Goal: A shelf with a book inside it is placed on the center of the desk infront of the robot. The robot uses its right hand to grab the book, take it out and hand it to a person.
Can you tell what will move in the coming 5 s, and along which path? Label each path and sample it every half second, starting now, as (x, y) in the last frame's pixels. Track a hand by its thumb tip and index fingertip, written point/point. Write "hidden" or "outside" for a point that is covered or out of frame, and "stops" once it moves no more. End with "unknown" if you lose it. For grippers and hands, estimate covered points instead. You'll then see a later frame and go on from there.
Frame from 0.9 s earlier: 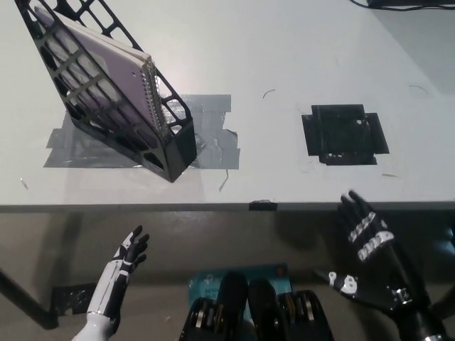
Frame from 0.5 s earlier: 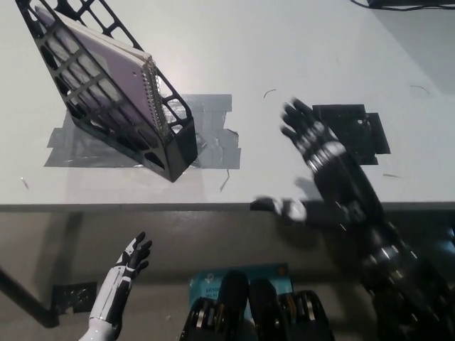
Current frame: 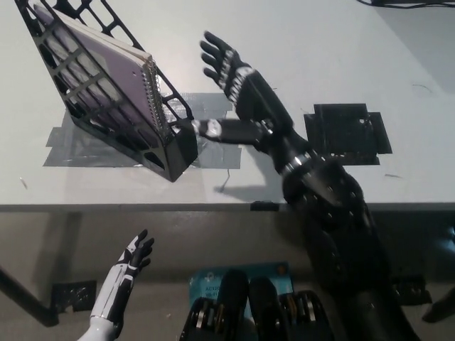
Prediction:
purple spiral notebook: (108, 82) (108, 82) (106, 83) (104, 84) (103, 85) (107, 82) (104, 82) (111, 66) (125, 48) (154, 14) (223, 1)
left robot hand: (146, 230)/(153, 239) (149, 226)/(156, 235) (150, 221)/(157, 230) (152, 217)/(159, 226) (154, 212)/(161, 222) (155, 208)/(162, 217) (157, 205)/(164, 214) (163, 202)/(168, 208) (166, 201)/(171, 206) (167, 201)/(172, 207) (166, 206)/(171, 214)
right robot hand: (176, 124)/(206, 33) (121, 113)/(150, 23) (102, 111)/(130, 25) (90, 111)/(116, 31) (89, 115)/(116, 41) (99, 124)/(124, 61) (104, 109)/(129, 62) (111, 78)/(141, 48) (131, 53)/(160, 33) (192, 10)/(212, 6) outside

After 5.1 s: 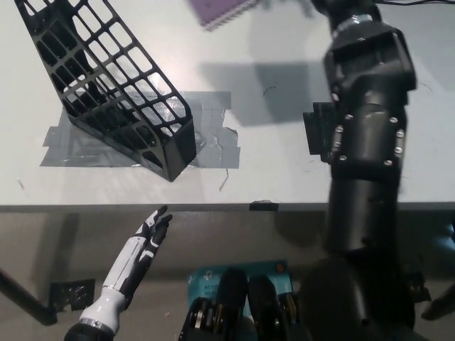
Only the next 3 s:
purple spiral notebook: (238, 0) (291, 25) (277, 47) (295, 4) hidden hidden hidden
left robot hand: (166, 207)/(171, 216) (161, 217)/(167, 227) (160, 217)/(166, 227) (161, 217)/(166, 226) (161, 217)/(166, 226) (160, 220)/(166, 229) (155, 234)/(162, 244)
right robot hand: outside (331, 6)/(326, 13) (311, 31)/(313, 30) (320, 38)/(329, 29) (372, 37)/(397, 22) (383, 167)/(427, 117) (325, 266)/(366, 205)

